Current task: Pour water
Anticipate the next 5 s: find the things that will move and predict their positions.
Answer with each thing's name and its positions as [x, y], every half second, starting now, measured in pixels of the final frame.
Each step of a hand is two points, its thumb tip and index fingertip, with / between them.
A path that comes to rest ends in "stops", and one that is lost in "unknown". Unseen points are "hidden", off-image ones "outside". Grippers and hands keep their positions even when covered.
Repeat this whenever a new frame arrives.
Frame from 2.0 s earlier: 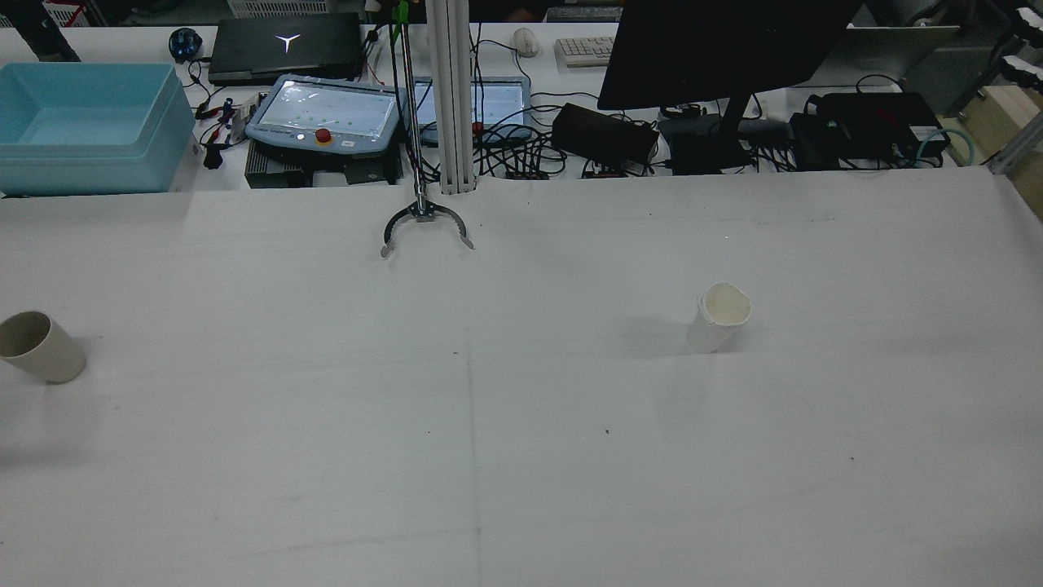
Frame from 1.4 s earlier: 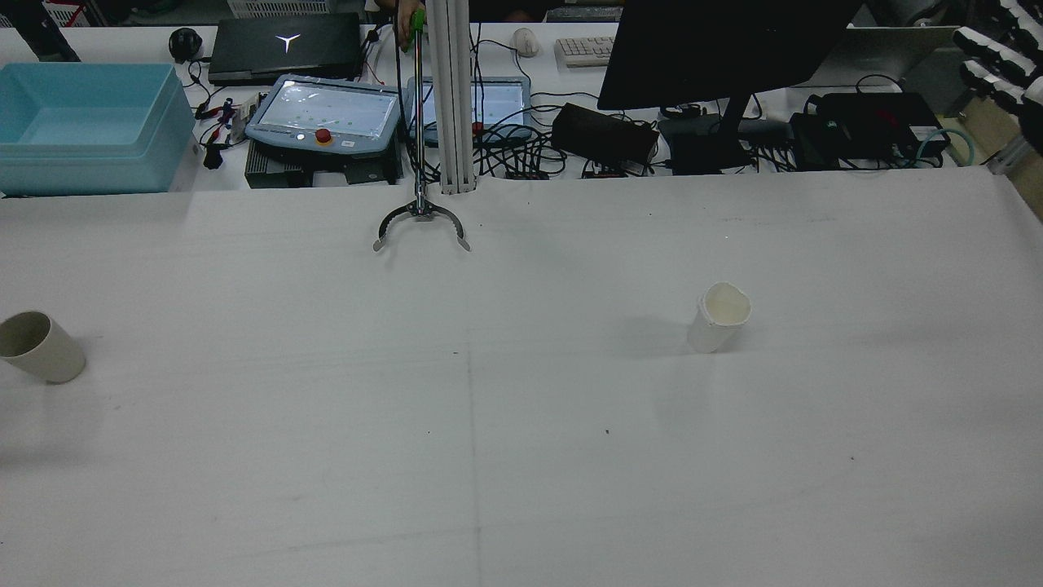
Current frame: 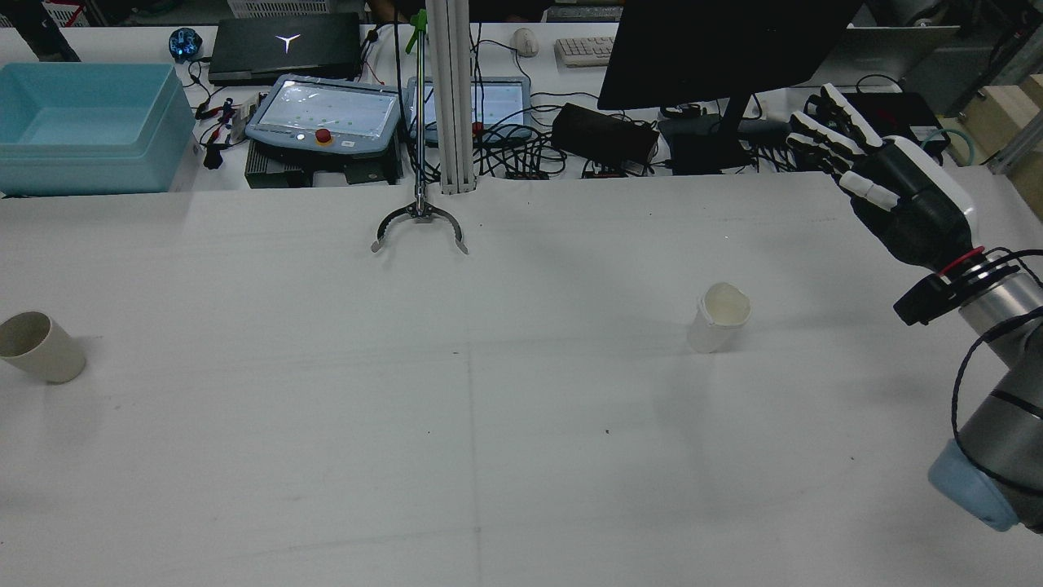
right robot hand: [841, 179]/[794, 117] [824, 217]/[784, 143] [766, 285]/[759, 187] [719, 330]/[719, 234] [714, 330]/[718, 237] [708, 331]/[716, 239] stops

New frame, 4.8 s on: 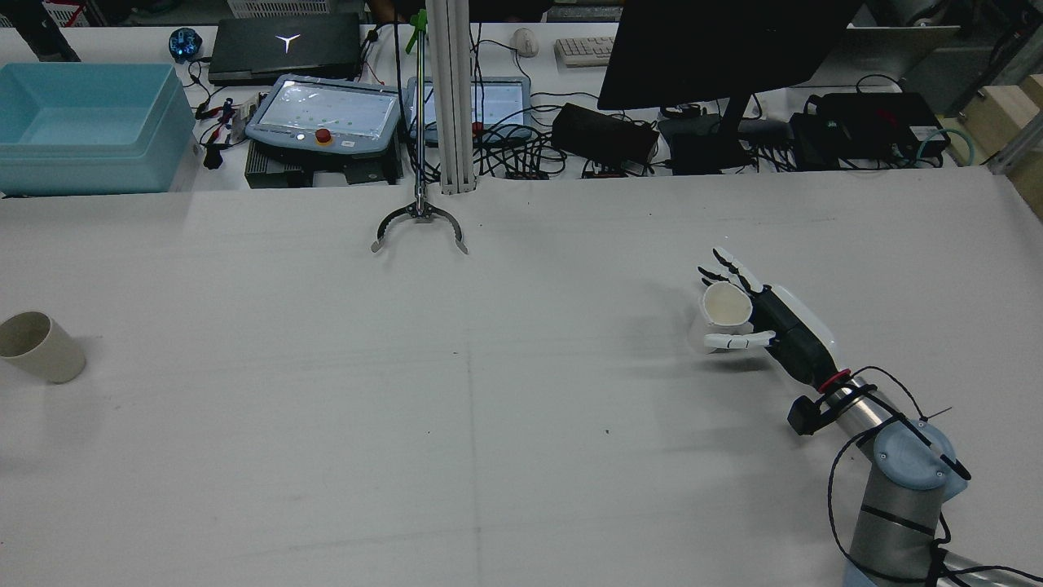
white paper cup: [720, 318] [726, 315] [754, 260] [786, 212] [800, 199] [798, 198] [795, 199] [793, 200] [792, 199] [803, 188] [806, 185]
right robot hand: [706, 341]/[714, 248] [700, 322]/[704, 241] [722, 265]/[722, 185] [752, 217]/[748, 134] [765, 204]/[761, 119] [763, 203]/[759, 117] [759, 204]/[756, 117] [757, 205]/[754, 117] [757, 204]/[753, 117] [767, 193]/[765, 107] [769, 190]/[769, 103]

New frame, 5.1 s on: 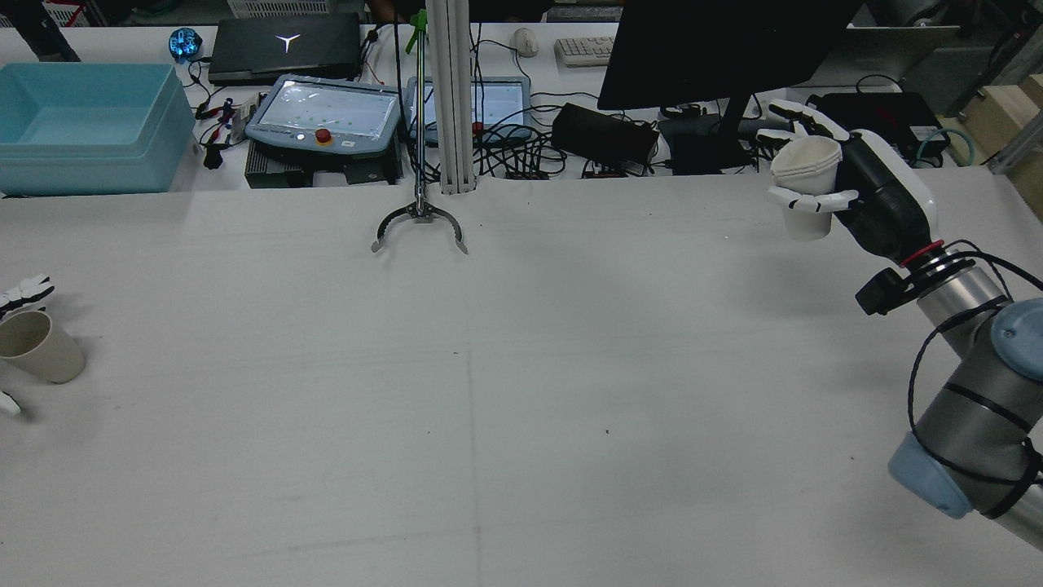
white paper cup: [807, 184] [808, 184] [808, 185] [808, 185] [808, 184] [808, 184] [807, 178] [785, 166] [762, 155] [735, 156] [677, 190]
beige cup: [42, 347] [42, 347] [42, 347] [42, 347] [33, 354] [31, 353] [7, 342] [59, 328] [111, 314] [175, 316] [308, 352]
left robot hand: [18, 411]/[47, 279] [32, 406]/[62, 278] [48, 404]/[76, 282] [59, 399]/[83, 285] [54, 405]/[82, 291] [51, 404]/[83, 294] [43, 369]/[64, 308] [96, 358]/[127, 293] [149, 347]/[189, 278] [212, 352]/[258, 280] [337, 392]/[386, 322]
right robot hand: [769, 189]/[769, 103] [771, 189]/[771, 103] [771, 190]/[772, 104] [772, 191]/[772, 104] [772, 191]/[774, 104] [773, 191]/[774, 104] [770, 185]/[772, 96] [743, 178]/[741, 83] [715, 172]/[711, 71] [684, 179]/[677, 72] [626, 224]/[610, 109]

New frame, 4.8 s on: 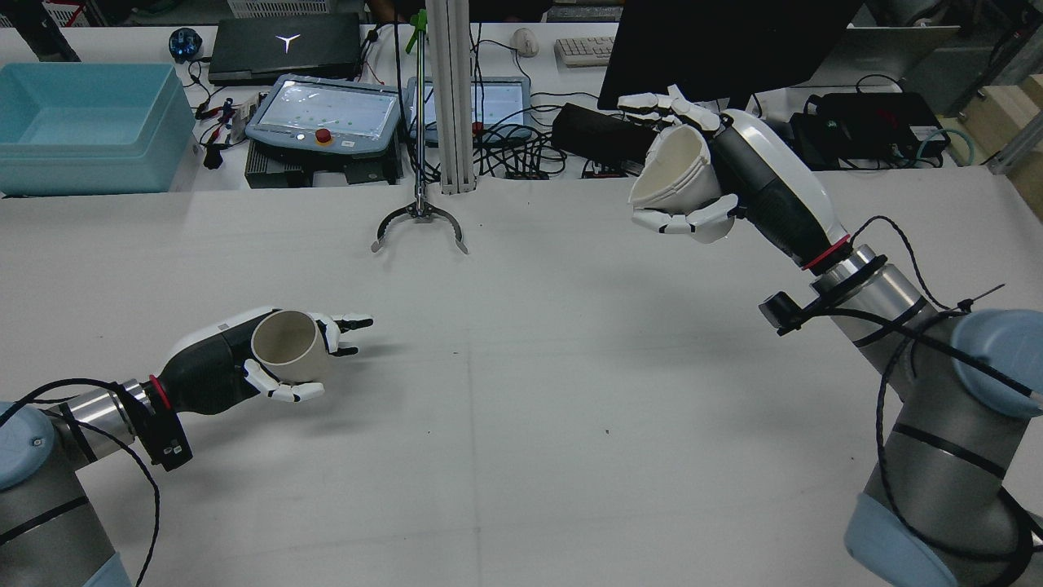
white paper cup: [684, 183] [659, 206] [637, 228] [621, 246] [595, 270] [591, 280] [587, 291] [621, 254] [747, 146] [817, 129] [819, 134]
beige cup: [292, 349] [345, 360] [394, 372] [438, 388] [502, 403] [506, 403] [503, 401] [446, 369] [203, 289] [41, 284] hidden
left robot hand: [321, 388]/[370, 318] [374, 403]/[422, 332] [423, 417]/[470, 345] [465, 432]/[509, 359] [526, 447]/[568, 375] [531, 448]/[574, 376] [529, 445]/[571, 374] [472, 412]/[514, 345] [236, 326]/[276, 262] [71, 322]/[106, 256] [43, 339]/[67, 272]
right robot hand: [632, 215]/[619, 101] [611, 245]/[589, 126] [595, 270]/[563, 150] [595, 282]/[551, 174] [581, 306]/[523, 204] [577, 314]/[518, 213] [576, 324]/[513, 226] [605, 288]/[554, 181] [709, 178]/[699, 58] [771, 158]/[775, 39] [776, 163]/[778, 46]

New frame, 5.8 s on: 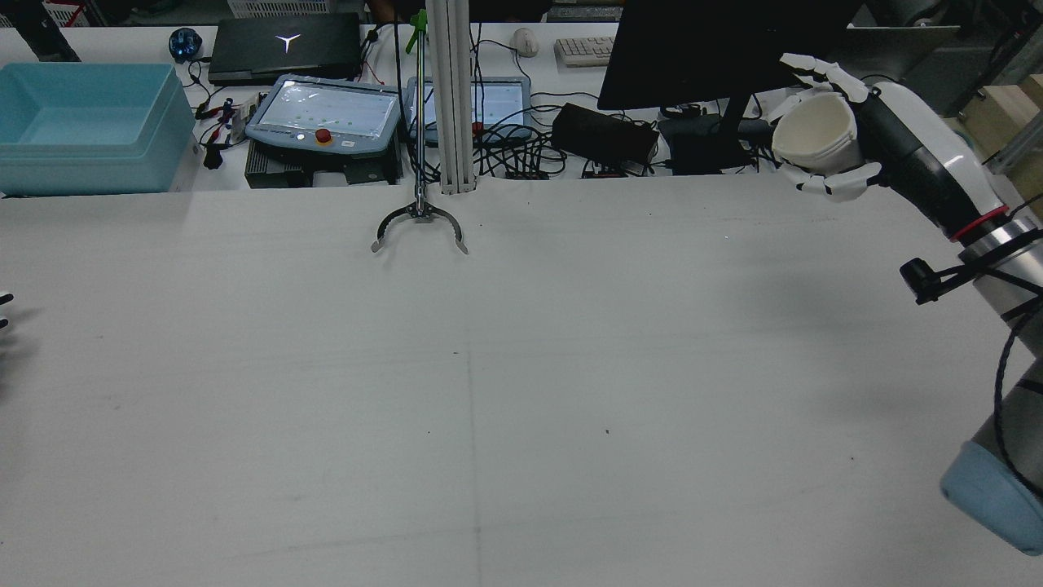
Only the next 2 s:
left robot hand: [0, 365]/[10, 295] [0, 385]/[11, 293] [0, 391]/[11, 292] outside outside

